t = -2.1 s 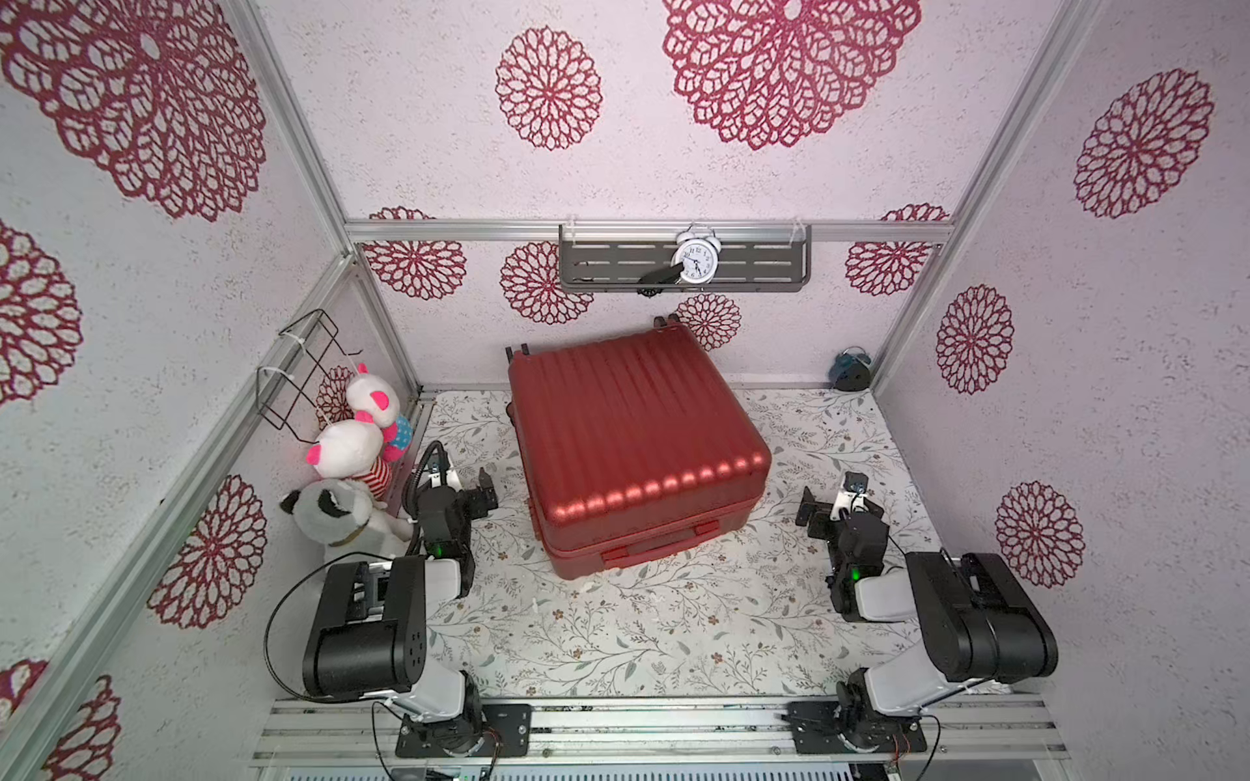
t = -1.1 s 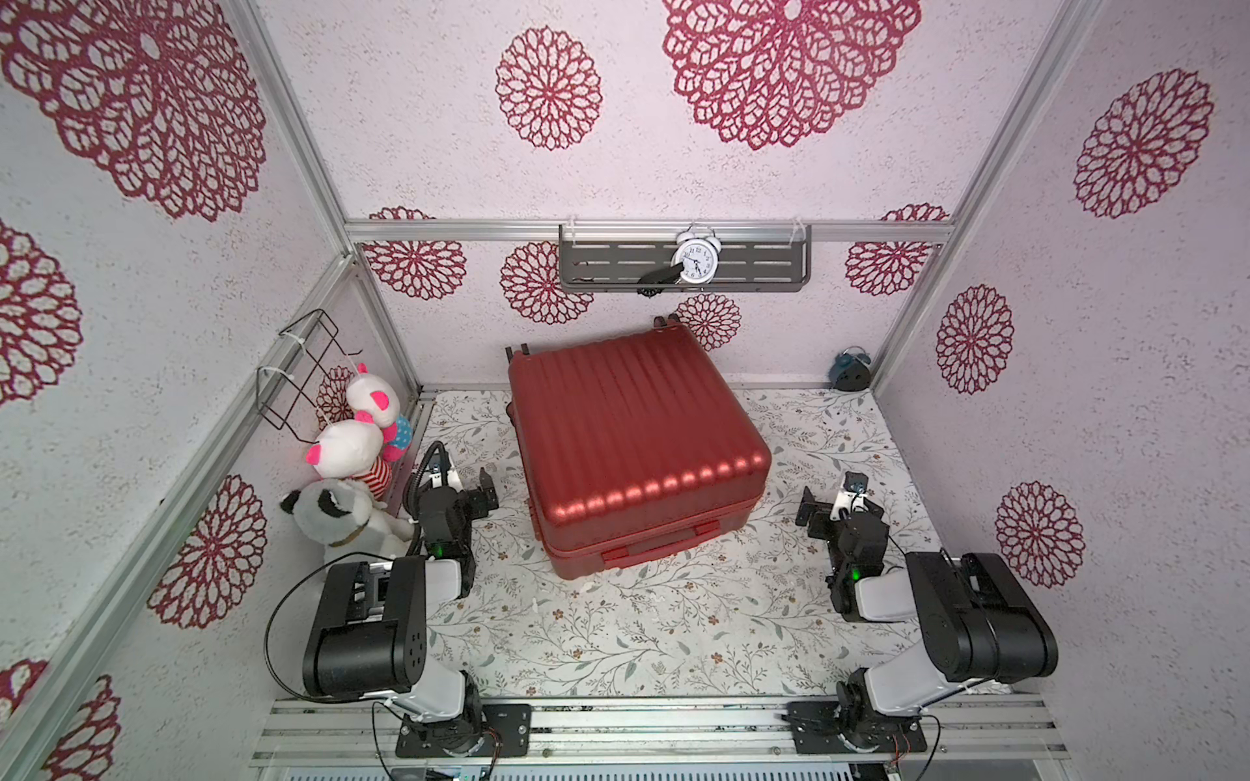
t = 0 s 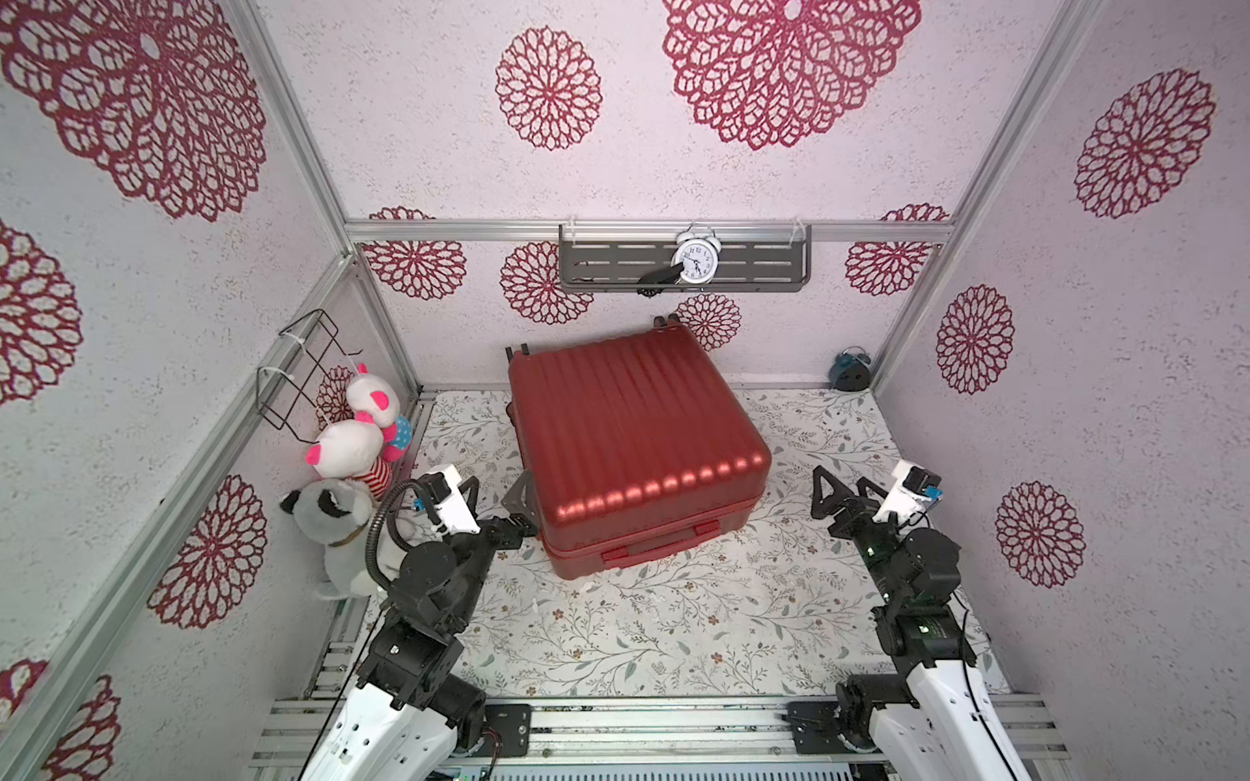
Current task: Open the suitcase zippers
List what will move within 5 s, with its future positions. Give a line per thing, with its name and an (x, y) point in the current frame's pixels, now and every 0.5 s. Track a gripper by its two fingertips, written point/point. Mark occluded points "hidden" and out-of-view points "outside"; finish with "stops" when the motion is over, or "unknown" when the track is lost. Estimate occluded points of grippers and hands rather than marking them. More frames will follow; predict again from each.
red suitcase: (633, 447) (633, 447) (618, 447) (589, 447) (570, 447) stops
robot's left gripper: (477, 479)/(529, 471) (481, 495)/(529, 487) (483, 499)/(530, 490) (479, 498)/(526, 490) (492, 496)/(541, 490) (495, 487)/(545, 479) (498, 489)/(548, 486) stops
robot's right gripper: (817, 468)/(859, 479) (779, 474)/(808, 478) (730, 462)/(755, 458) (665, 490)/(687, 470) (669, 544)/(694, 522) (673, 559)/(695, 538) (676, 556)/(688, 541) (674, 550)/(681, 542) stops

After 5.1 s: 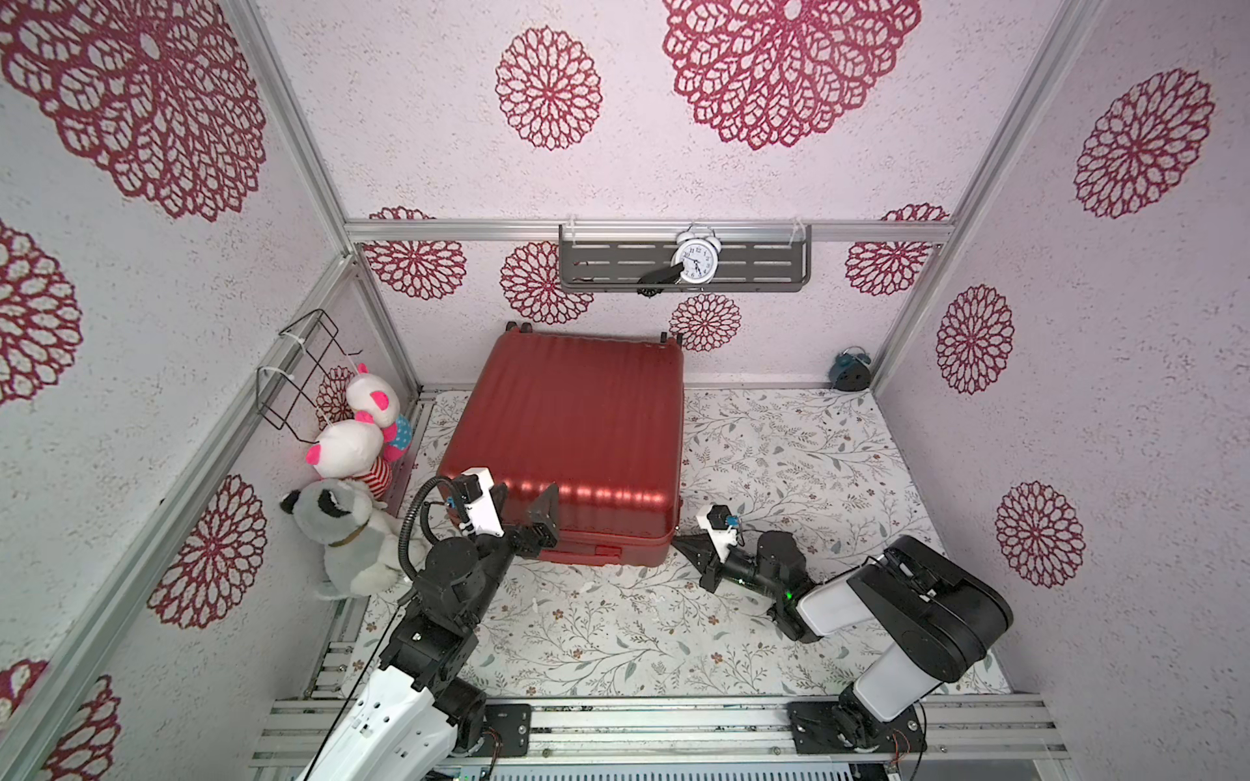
red suitcase: (570, 447) (570, 447) (569, 447) (568, 447) (568, 447) (568, 447) (574, 447) (592, 449) (632, 451) (678, 452) (706, 449)
robot's left gripper: (506, 486)/(556, 487) (511, 483)/(560, 483) (514, 476)/(564, 476) (511, 475)/(561, 474) (463, 492)/(518, 477) (394, 471)/(439, 434) (443, 466)/(473, 434) (471, 480)/(506, 453) (519, 491)/(559, 469) (586, 501)/(630, 490) (640, 508)/(686, 505)
robot's right gripper: (673, 541)/(674, 539) (677, 544)/(678, 542) (669, 556)/(671, 554) (657, 565)/(658, 563) (659, 568)/(661, 566) (659, 569)/(660, 567) (659, 570)/(661, 568) (685, 564)/(687, 563) (701, 566)/(703, 565) (705, 571)/(707, 570) (707, 576)/(709, 575)

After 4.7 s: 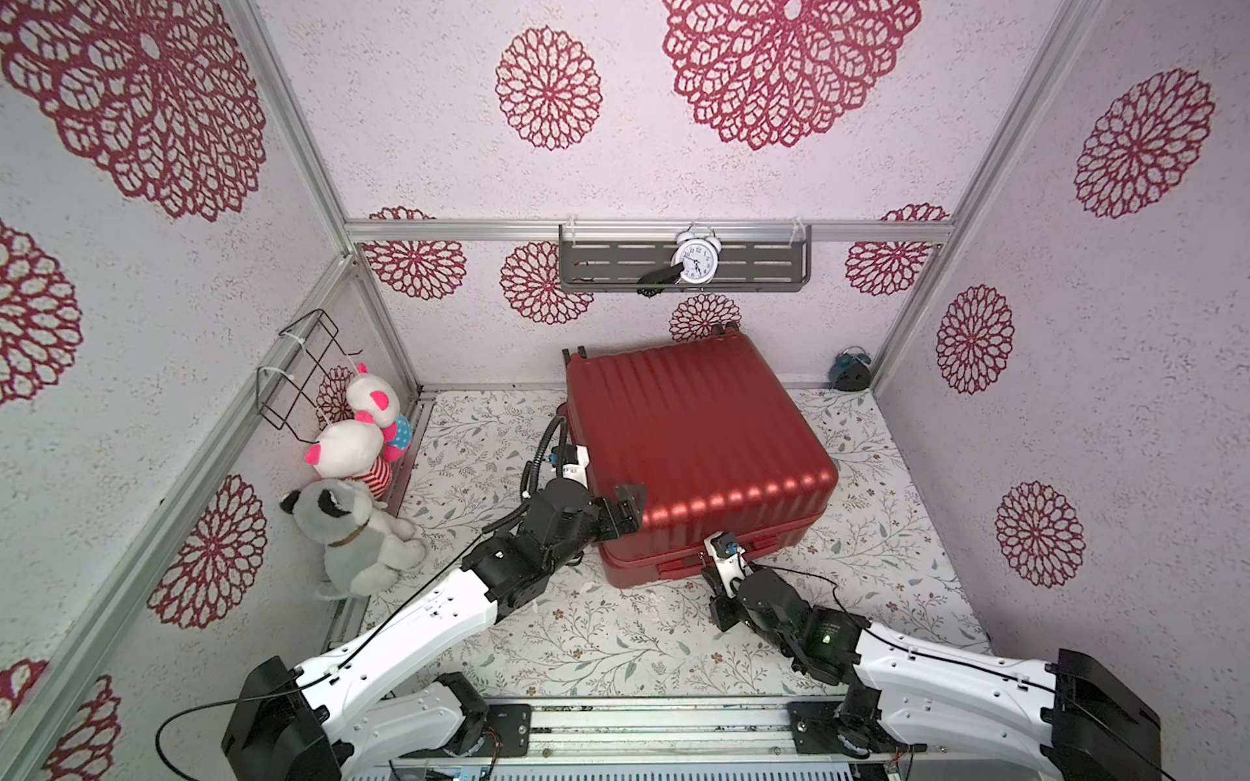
red suitcase: (693, 453) (712, 447) (728, 441) stops
robot's left gripper: (601, 503)/(646, 494) (653, 510)/(699, 509) (678, 533)/(723, 538) (641, 532)/(670, 534) (593, 530)/(612, 524) (626, 516)/(635, 513) (641, 538)/(650, 536) (646, 544)/(655, 542) (579, 491)/(619, 479) (544, 412)/(565, 383) (575, 389)/(583, 358)

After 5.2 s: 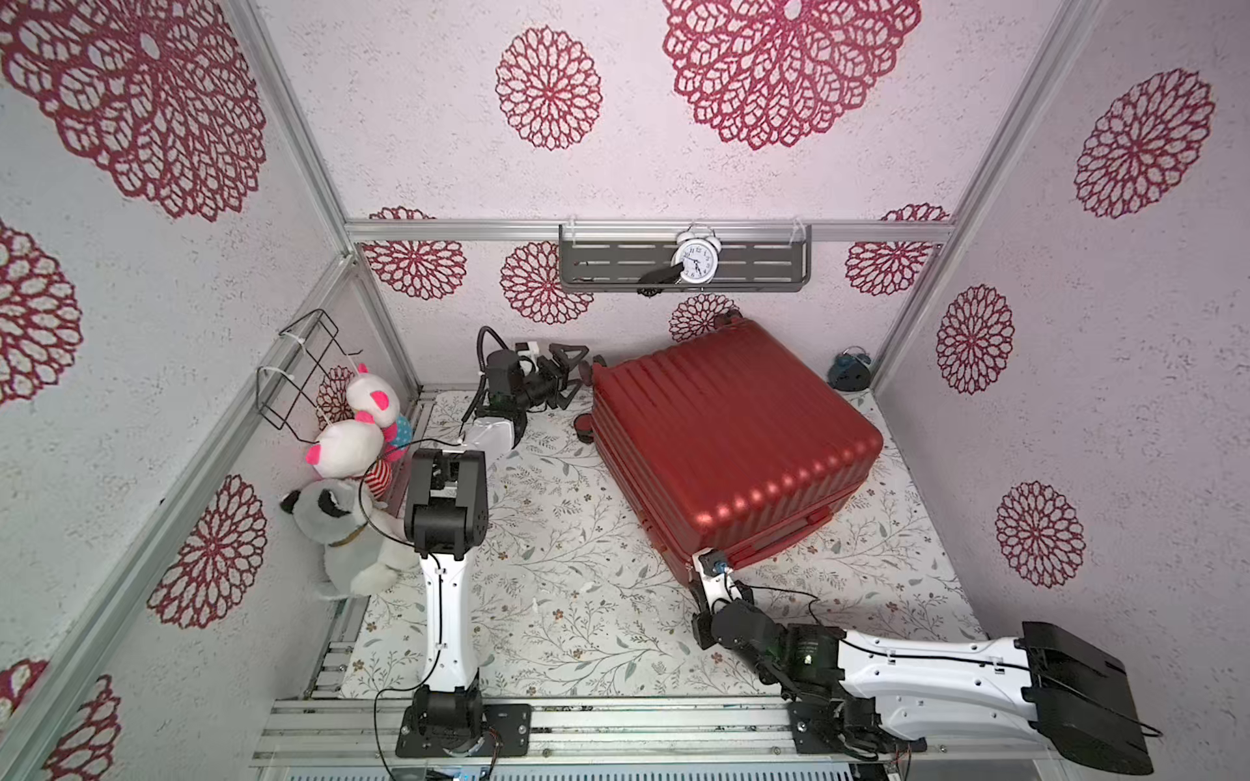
red suitcase: (728, 441) (728, 441) (727, 442) (713, 447) (686, 455) (659, 463) (650, 460) (646, 451) (634, 445) stops
robot's left gripper: (580, 379)/(585, 348) (588, 369)/(590, 347) (596, 369)/(596, 351) (573, 387)/(572, 370) (525, 424)/(525, 407) (501, 458)/(503, 440) (496, 467)/(500, 449) (496, 483)/(503, 465) (482, 477)/(491, 459) (474, 466)/(484, 448) (474, 463)/(484, 445)
robot's right gripper: (689, 587)/(692, 585) (689, 586)/(691, 585) (689, 586)/(691, 585) (696, 592)/(698, 591) (708, 598)/(710, 596) (715, 608)/(717, 607) (697, 620)/(698, 618) (713, 580)/(733, 572) (689, 569)/(730, 550) (717, 566)/(759, 558) (717, 552)/(733, 546)

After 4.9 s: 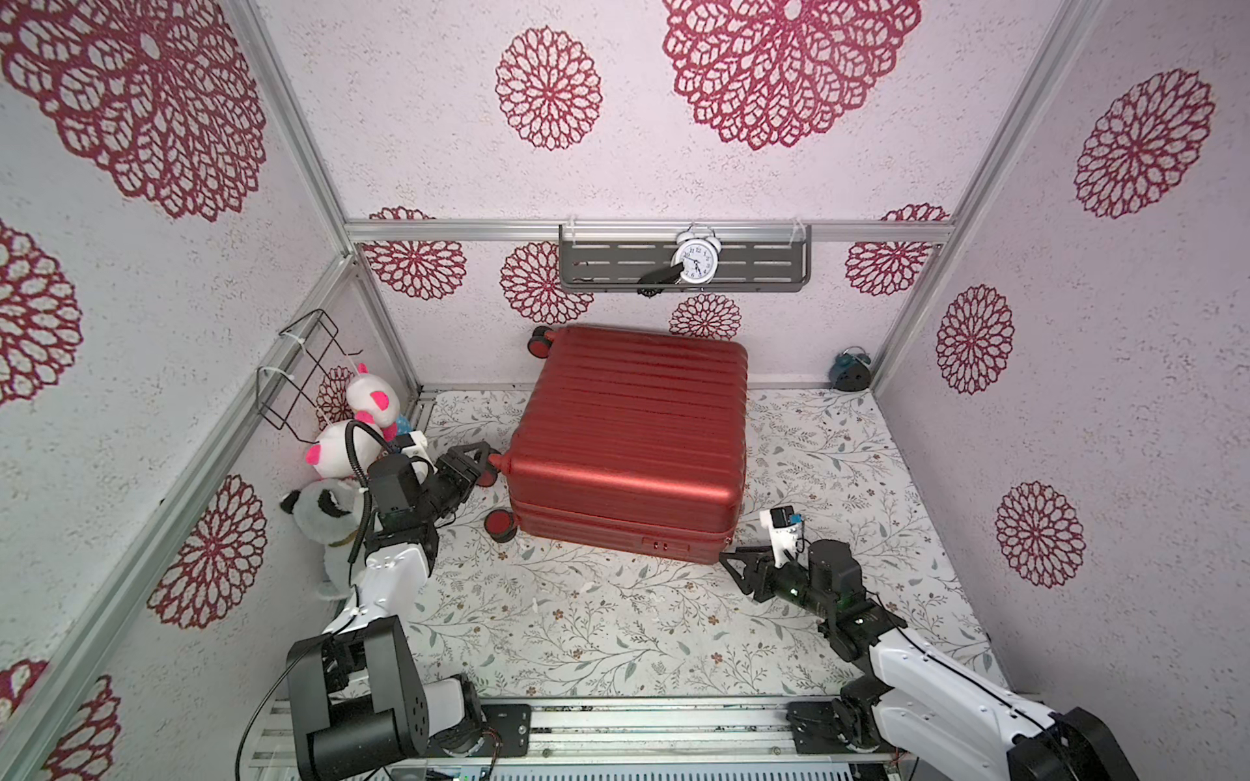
robot's right gripper: (721, 556)/(737, 550) (714, 549)/(727, 544) (715, 552)/(724, 548) (717, 553)/(723, 549) (716, 552)/(725, 548) (717, 552)/(724, 549) (718, 551)/(725, 548) (719, 551)/(722, 550) (717, 554)/(719, 553) (721, 560)/(723, 559) (712, 566)/(714, 565)

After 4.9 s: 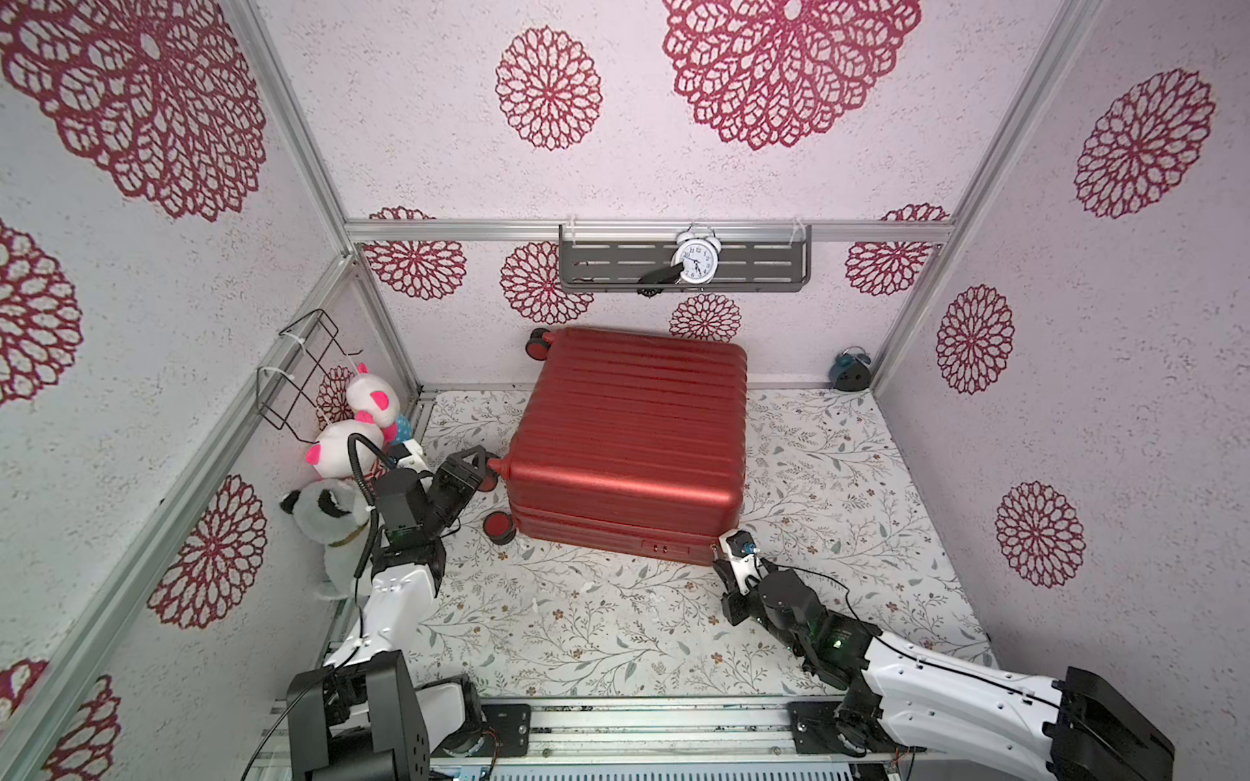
red suitcase: (627, 445) (635, 447) (679, 450) (719, 446) (756, 440) (773, 439) stops
robot's left gripper: (474, 467)/(484, 450) (484, 481)/(496, 464) (536, 496)/(552, 484) (602, 505)/(620, 497) (650, 506)/(667, 498) (676, 505)/(693, 499) (717, 513)/(726, 511) (661, 506)/(702, 501) (563, 439)/(596, 416) (604, 404)/(623, 376) (626, 393)/(636, 367)

